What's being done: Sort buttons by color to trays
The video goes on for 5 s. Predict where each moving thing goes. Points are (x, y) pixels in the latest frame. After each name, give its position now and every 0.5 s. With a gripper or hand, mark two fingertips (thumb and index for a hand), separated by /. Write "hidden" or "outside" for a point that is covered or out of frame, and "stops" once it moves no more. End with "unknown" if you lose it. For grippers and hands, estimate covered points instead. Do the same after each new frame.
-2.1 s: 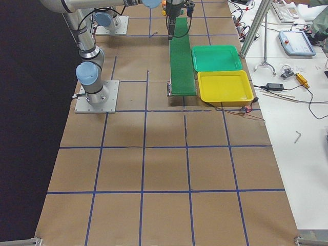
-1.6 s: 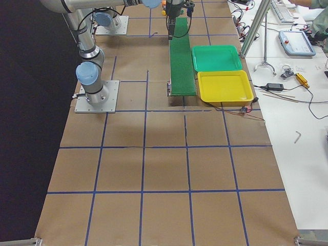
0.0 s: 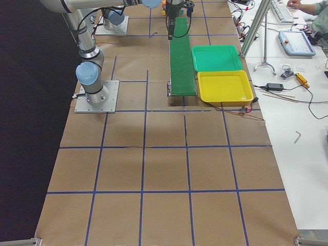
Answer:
orange cylinder: hidden hidden hidden hidden (184, 12) hidden hidden hidden (178, 36) (178, 39) (179, 42)
robot's left gripper: (172, 6)/(174, 11) (171, 14)/(173, 18) (173, 13)/(174, 16) (180, 11)/(178, 14) (183, 16)/(178, 17) (181, 23)/(176, 22) (181, 24)/(174, 24) (185, 19)/(174, 18) (184, 5)/(174, 7) outside/(169, 1) outside/(167, 2)
robot's right gripper: (171, 30)/(170, 40) (171, 30)/(170, 40) (171, 30)/(170, 40) (171, 30)/(170, 40) (170, 30)/(170, 40) (165, 34)/(169, 44) (163, 39)/(175, 46) (165, 39)/(179, 42) (169, 42)/(183, 41) (168, 44)/(181, 43) (166, 45)/(179, 44)

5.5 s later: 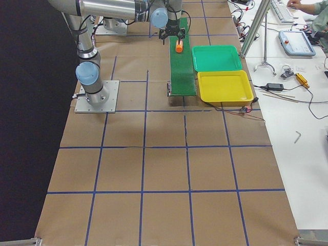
orange cylinder: (179, 47) (179, 52) (180, 57) (180, 61) (181, 66) (181, 70) (181, 75) (182, 81) (182, 92) (182, 109) (180, 112)
orange cylinder: hidden hidden hidden hidden hidden hidden (180, 25) (178, 31) (178, 37) (178, 40) (179, 45)
robot's left gripper: (168, 1)/(166, 5) (166, 4)/(165, 7) outside/(167, 1) (180, 0)/(176, 2) (183, 17)/(178, 17) (182, 25)/(177, 25) (180, 29)/(173, 28) (183, 22)/(173, 22) (180, 9)/(170, 10) (180, 3)/(172, 6) (180, 6)/(173, 9)

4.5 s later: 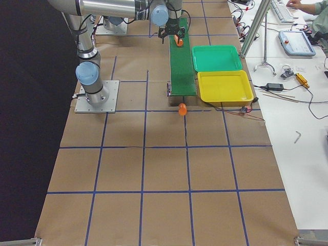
orange cylinder: (182, 109) (180, 112) (178, 115) (175, 115) (173, 115) stops
orange cylinder: (178, 40) (179, 45) (179, 49) (180, 53) (180, 58) (180, 63) (181, 68) (181, 73) (181, 79) (182, 85) (182, 91)
robot's left gripper: (180, 3)/(172, 6) (180, 7)/(173, 9) (180, 9)/(174, 12) (180, 10)/(177, 11) (183, 10)/(179, 11) (180, 21)/(175, 20) (180, 21)/(174, 21) (181, 10)/(170, 10) (173, 7)/(163, 5) (168, 11)/(159, 8) (168, 14)/(159, 11)
robot's right gripper: (163, 43)/(177, 44) (163, 43)/(177, 44) (163, 43)/(177, 44) (163, 43)/(177, 44) (163, 43)/(177, 44) (163, 43)/(177, 44) (163, 44)/(176, 44) (162, 44)/(176, 44) (163, 43)/(177, 44) (169, 43)/(182, 42) (173, 39)/(185, 39)

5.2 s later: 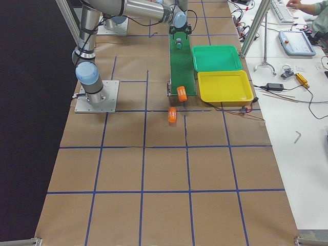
orange cylinder: (182, 93) (184, 104) (185, 114) stops
green push button: (179, 44) (179, 49) (179, 53) (186, 51) (194, 49) (204, 51) (209, 54) (210, 56) (210, 59) stops
yellow push button: hidden hidden (169, 7) hidden hidden hidden hidden hidden (178, 38) (179, 41) (179, 46)
robot's left gripper: (168, 14)/(160, 12) (167, 13)/(163, 12) (171, 9)/(166, 8) (176, 9)/(172, 10) (178, 19)/(173, 19) (182, 17)/(174, 18) (181, 3)/(173, 6) (174, 1)/(170, 5) (170, 6)/(168, 10) (169, 8)/(168, 10) (174, 4)/(173, 6)
robot's right gripper: (173, 39)/(185, 39) (171, 48)/(183, 48) (172, 54)/(182, 55) (178, 57)/(184, 57) (190, 51)/(196, 50) (203, 54)/(208, 52) (206, 52)/(214, 50) (194, 42)/(207, 40) (180, 36)/(193, 35) (174, 35)/(186, 36) (172, 43)/(184, 43)

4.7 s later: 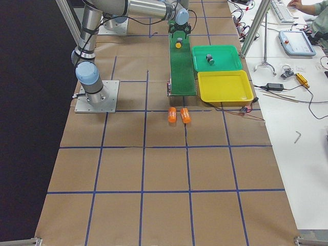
yellow push button: (179, 43) (179, 48) (185, 52) (190, 56) (205, 67) (213, 77) (212, 85) stops
green push button: hidden hidden hidden hidden hidden (179, 30) (179, 33) (180, 39) (180, 44) (181, 48) (181, 52)
robot's left gripper: (169, 7)/(168, 9) (178, 6)/(175, 7) (182, 17)/(177, 17) (181, 23)/(176, 23) (183, 19)/(174, 19) (184, 5)/(175, 7) (180, 0)/(175, 4) (178, 4)/(176, 8) (176, 7)/(175, 10) (178, 5)/(177, 7) (177, 12)/(174, 13)
robot's right gripper: (173, 37)/(185, 38) (173, 46)/(185, 46) (177, 52)/(184, 52) (185, 56)/(191, 56) (203, 69)/(209, 67) (210, 83)/(216, 81) (208, 76)/(221, 72) (196, 56)/(210, 55) (179, 44)/(192, 45) (173, 46)/(185, 45) (173, 53)/(185, 51)

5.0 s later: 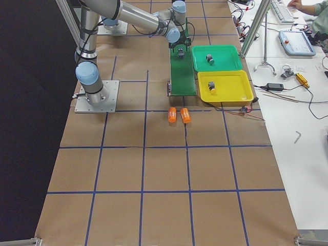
green push button: (181, 52) (181, 57) (183, 60) (200, 56) (214, 53) (212, 55) (209, 56) (206, 59) (204, 61) stops
yellow push button: hidden hidden hidden hidden hidden hidden (180, 46) (180, 51) (180, 55) (181, 60) (181, 66)
human hand: (291, 6)/(288, 5) (291, 6)/(288, 5) (291, 6)/(288, 5) (294, 4)/(291, 3) (296, 2)/(294, 1) outside outside outside outside outside outside
robot's left gripper: (177, 13)/(174, 14) (179, 22)/(175, 22) (180, 29)/(174, 28) (183, 23)/(172, 24) (177, 10)/(169, 14) outside/(168, 5) outside outside outside stops
robot's right gripper: (173, 53)/(185, 52) (174, 62)/(185, 61) (181, 62)/(187, 62) (198, 55)/(204, 54) (216, 56)/(221, 55) (210, 57)/(216, 56) (202, 56)/(211, 56) (197, 49)/(210, 50) (179, 46)/(193, 48) (175, 56)/(188, 56) (174, 65)/(186, 64)

